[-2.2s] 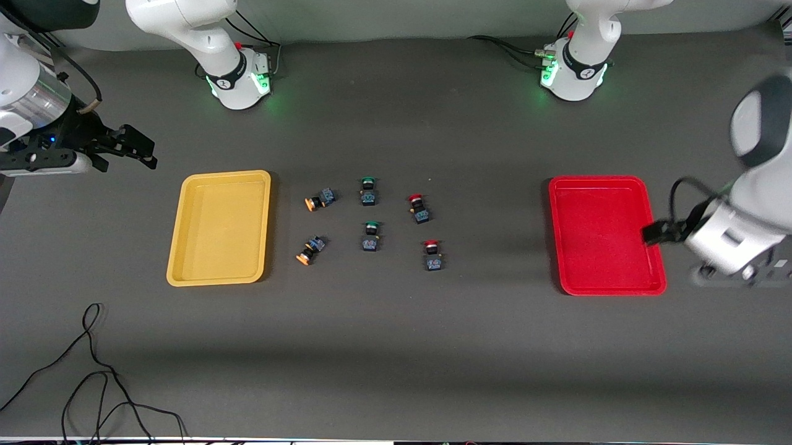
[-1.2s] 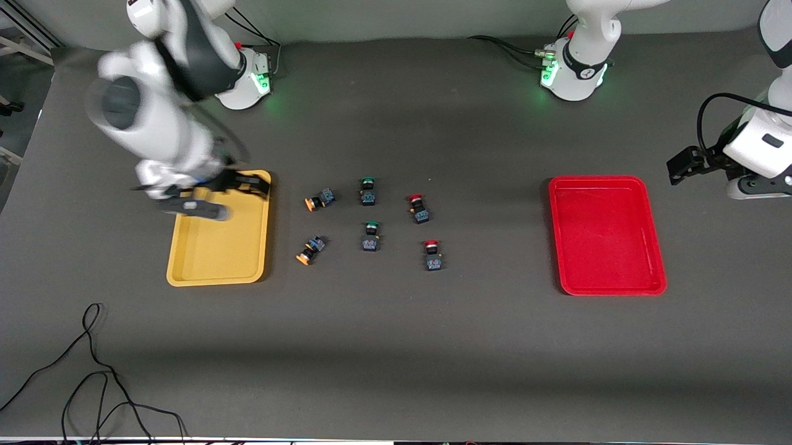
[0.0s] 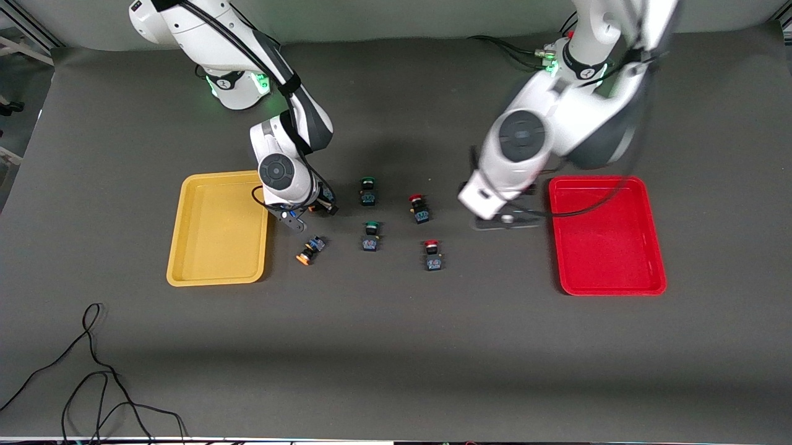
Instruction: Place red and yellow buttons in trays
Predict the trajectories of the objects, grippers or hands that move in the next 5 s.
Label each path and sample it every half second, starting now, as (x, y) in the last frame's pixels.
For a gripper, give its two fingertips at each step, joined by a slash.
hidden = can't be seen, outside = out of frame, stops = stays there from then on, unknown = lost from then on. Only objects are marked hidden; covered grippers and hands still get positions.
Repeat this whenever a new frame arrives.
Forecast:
yellow push button: (322, 204) (317, 201) (254, 201) (226, 203) (223, 205) (224, 206) (224, 206) (224, 206) (224, 206) (224, 206) hidden
yellow push button: (311, 250) (311, 250) (311, 250) (311, 250) (311, 250) (311, 250) (311, 250) (311, 250) (311, 250) (310, 251) (278, 251)
red push button: (420, 209) hidden hidden hidden hidden hidden (593, 201) (586, 206) (582, 213) (583, 217) hidden
robot's left gripper: (477, 200)/(517, 197) (415, 206)/(448, 197) (403, 212)/(433, 204) (407, 211)/(432, 203) (414, 211)/(428, 207) (448, 204)/(462, 198) (566, 197)/(584, 193) (589, 215)/(604, 212) (576, 215)/(590, 213) (586, 213)/(621, 206) (592, 223)/(637, 218)
robot's right gripper: (309, 192)/(330, 208) (315, 198)/(325, 206) (246, 198)/(257, 205) (218, 202)/(229, 208) (216, 201)/(232, 210) (211, 211)/(238, 225) (281, 205)/(311, 221) (304, 219)/(331, 235) (293, 235)/(318, 254) (304, 242)/(320, 254) (293, 248)/(301, 255)

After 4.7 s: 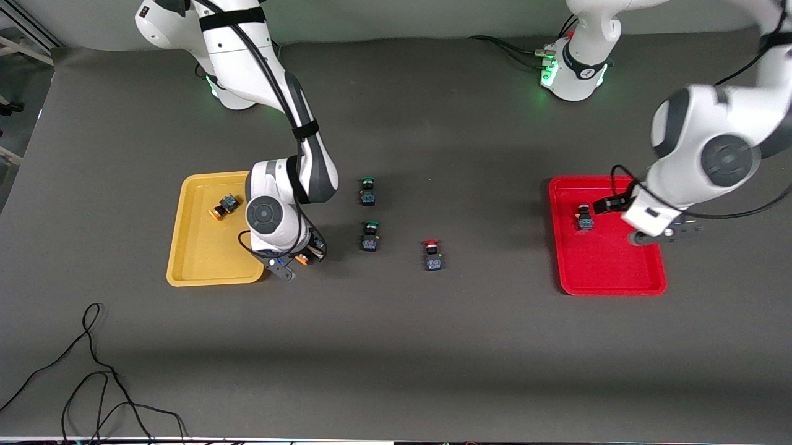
yellow push button: (309, 251) (259, 251) (206, 244) (210, 245) stops
red push button: (433, 256) (433, 256) (433, 256) hidden hidden hidden hidden (552, 195) (665, 195) (637, 223) (616, 241)
robot's left gripper: (602, 211)/(642, 203) (553, 240)/(598, 235) (445, 264)/(483, 260) (415, 261)/(448, 259) (418, 263)/(450, 262) (426, 264)/(441, 263) (467, 278)/(482, 275) (554, 214)/(575, 210) (666, 202)/(688, 199) (628, 232)/(644, 230) (608, 250)/(622, 249)
robot's right gripper: (306, 246)/(316, 253) (264, 248)/(273, 254) (201, 240)/(211, 245) (210, 243)/(219, 248) (210, 246)/(219, 250) (210, 245)/(219, 250) (200, 244)/(225, 257) (188, 248)/(216, 260) (167, 239)/(200, 246) (139, 225)/(173, 227) (128, 204)/(168, 201)

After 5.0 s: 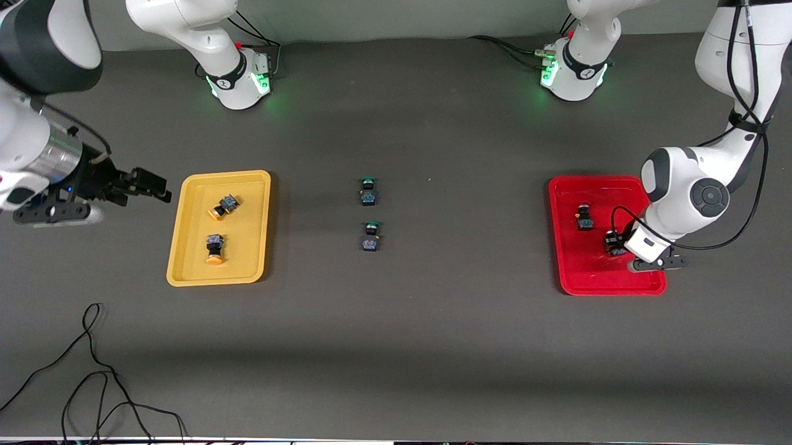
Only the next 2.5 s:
robot's left gripper: (608, 250)/(623, 249) (623, 247)/(659, 244) (684, 210)/(738, 205) (697, 194)/(754, 189) (686, 179)/(741, 174) (686, 179)/(740, 174)
robot's right gripper: (128, 201)/(169, 198) (103, 197)/(145, 194) (121, 187)/(165, 183) (111, 186)/(156, 182) stops

